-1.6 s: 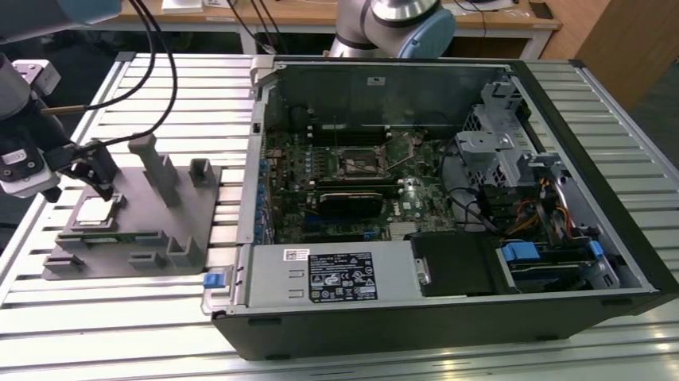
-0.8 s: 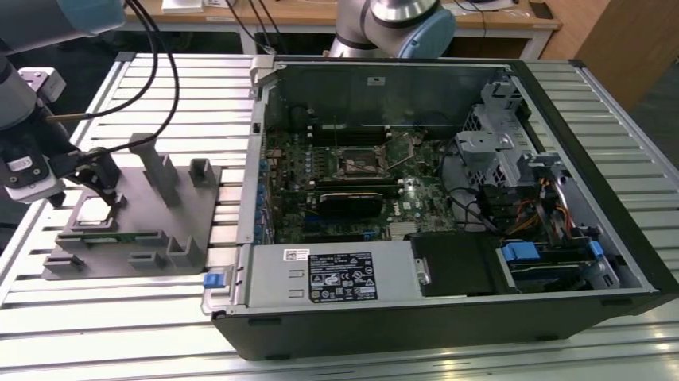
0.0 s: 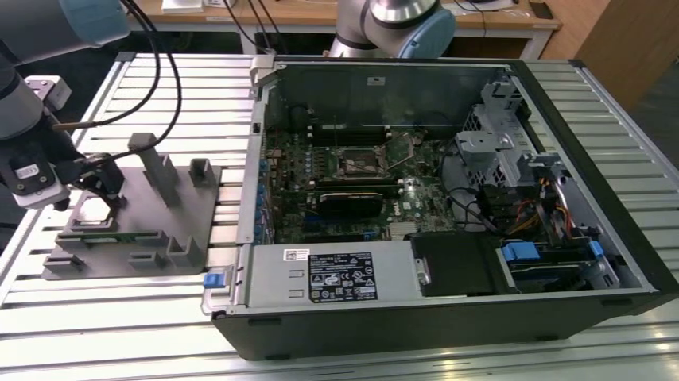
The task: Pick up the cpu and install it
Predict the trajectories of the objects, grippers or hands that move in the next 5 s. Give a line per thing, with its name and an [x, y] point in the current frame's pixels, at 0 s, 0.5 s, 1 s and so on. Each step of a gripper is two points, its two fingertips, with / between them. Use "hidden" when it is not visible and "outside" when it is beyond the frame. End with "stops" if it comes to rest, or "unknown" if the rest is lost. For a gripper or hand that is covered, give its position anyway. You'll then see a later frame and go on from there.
gripper: [118, 209]/[73, 210] [119, 210]/[74, 211] [119, 211]/[77, 212] [119, 213]/[79, 214] stops

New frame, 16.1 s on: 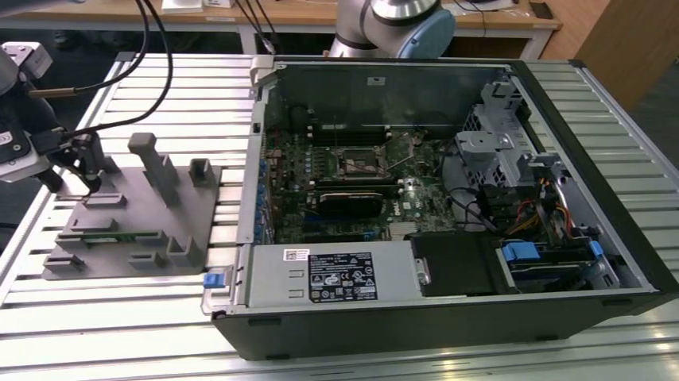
silver square CPU: [73, 186] [72, 185] [69, 181] [66, 177] [63, 173] [59, 169] [56, 166] [53, 163] [51, 159] [48, 156] [45, 152]
gripper: [99, 191]/[67, 192] [98, 190]/[66, 191] [96, 187]/[64, 188] [93, 182]/[60, 183] [90, 178]/[57, 179] [87, 174]/[53, 175] [84, 171]/[50, 171] [82, 167]/[47, 168] [81, 166]/[46, 166] [79, 163]/[44, 163] [76, 158]/[40, 158]

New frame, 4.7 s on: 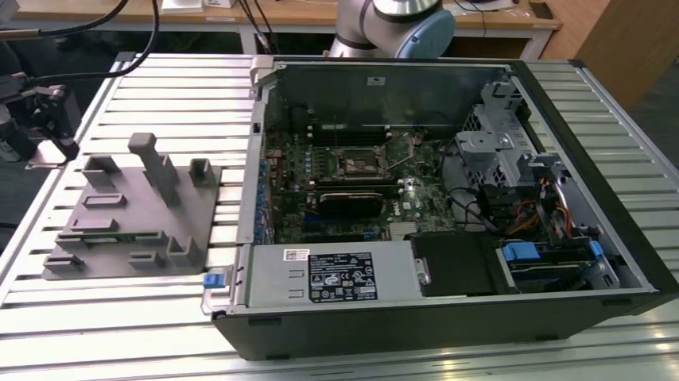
silver square CPU: [47, 155] [43, 150] [40, 145] [36, 139] [28, 128] [21, 117] [13, 106] [11, 97] [28, 97] [47, 97] [66, 97]
gripper: [77, 161]/[42, 161] [75, 156]/[39, 156] [73, 153]/[37, 153] [69, 146]/[33, 146] [61, 135]/[23, 135] [52, 122]/[13, 122] [44, 110]/[4, 110] [45, 107]/[5, 107] [62, 107]/[22, 107] [80, 106]/[40, 106] [98, 106]/[58, 106]

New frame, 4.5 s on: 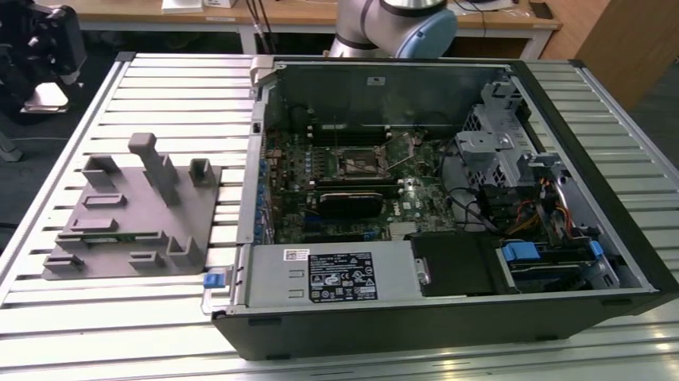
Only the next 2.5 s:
silver square CPU: [47, 97] [66, 97] [86, 96] [107, 96] [126, 96] [144, 95]
gripper: [80, 106]/[40, 106] [98, 106]/[58, 106] [116, 106]/[77, 106] [136, 106]/[97, 106] [154, 106]/[116, 106] [171, 106]/[132, 106]

